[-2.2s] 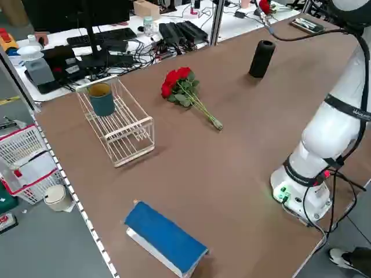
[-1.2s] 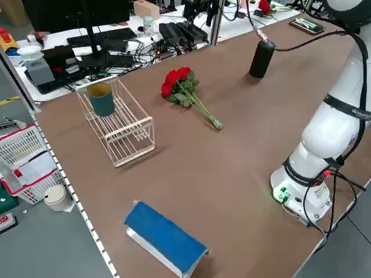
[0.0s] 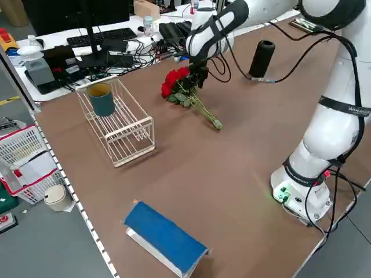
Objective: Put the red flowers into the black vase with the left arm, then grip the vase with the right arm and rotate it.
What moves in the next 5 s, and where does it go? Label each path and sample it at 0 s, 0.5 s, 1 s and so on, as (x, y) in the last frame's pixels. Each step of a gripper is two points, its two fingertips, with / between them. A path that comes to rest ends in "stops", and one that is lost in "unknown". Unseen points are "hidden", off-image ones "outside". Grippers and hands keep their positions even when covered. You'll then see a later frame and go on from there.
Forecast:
bouquet of red roses: (185, 93) (185, 93) (184, 94) (183, 86) (182, 67) (181, 49) (197, 26) (212, 3) (232, 2) (252, 2) (265, 1)
left gripper: (187, 92)/(200, 87) (188, 100)/(198, 96) (190, 108)/(196, 104) (192, 105)/(195, 101) (194, 84)/(198, 80) (197, 63)/(200, 60) (207, 37)/(210, 34) (217, 12)/(221, 9) outside outside outside

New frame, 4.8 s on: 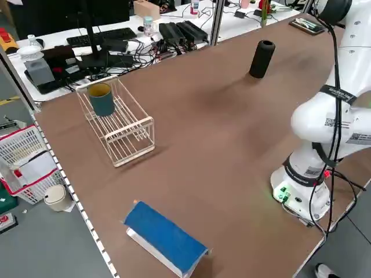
bouquet of red roses: (264, 1) (267, 1) (270, 1) (273, 1) (277, 2) (276, 6) (276, 11) (275, 14) (275, 17) stops
left gripper: outside outside (270, 7)/(271, 3) (271, 9)/(273, 5) (273, 12)/(275, 9) (271, 20)/(273, 17) (269, 28)/(271, 25) (268, 34)/(269, 31) (267, 37)/(269, 34) stops

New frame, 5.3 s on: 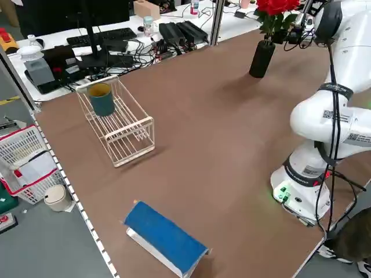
left gripper: (266, 39)/(268, 35) (268, 41)/(268, 35) (270, 43)/(269, 34) (272, 44)/(270, 33) (275, 42)/(272, 31) (279, 39)/(275, 29) (284, 32)/(280, 22) (293, 18)/(288, 9) outside outside outside

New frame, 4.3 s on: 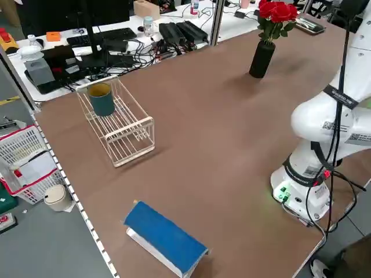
right gripper: outside outside outside outside (276, 17)/(290, 22) (274, 22)/(288, 28) (270, 29)/(285, 35) (267, 34)/(282, 40) (264, 37)/(280, 43) (262, 40)/(278, 45) (261, 42)/(277, 47)

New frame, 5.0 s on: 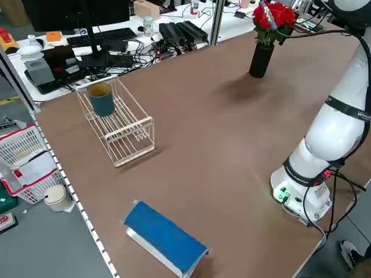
bouquet of red roses: (270, 27) (270, 26) (270, 26) (270, 26) (270, 27) (271, 26) (271, 26) (271, 26) (272, 25) (274, 25) (279, 26)
black vase: (261, 59) (261, 59) (261, 59) (261, 59) (262, 59) (262, 59) (263, 59) (263, 59) (264, 59) (265, 59) (270, 58)
right gripper: (261, 42)/(277, 47) (260, 42)/(276, 47) (260, 42)/(275, 46) (260, 42)/(275, 47) (259, 42)/(274, 47) (259, 42)/(274, 47) (260, 42)/(275, 47) (261, 42)/(276, 47) (262, 42)/(277, 47) (264, 41)/(279, 47) (269, 40)/(283, 46)

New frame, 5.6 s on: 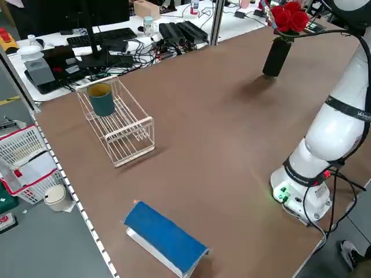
right gripper: (275, 39)/(290, 45) (274, 37)/(288, 43) (273, 36)/(287, 43) (273, 37)/(286, 43) (272, 38)/(286, 44) (271, 39)/(286, 45) (271, 38)/(286, 45) (271, 37)/(288, 44) (271, 34)/(290, 41) (274, 29)/(293, 36) (277, 24)/(296, 31)

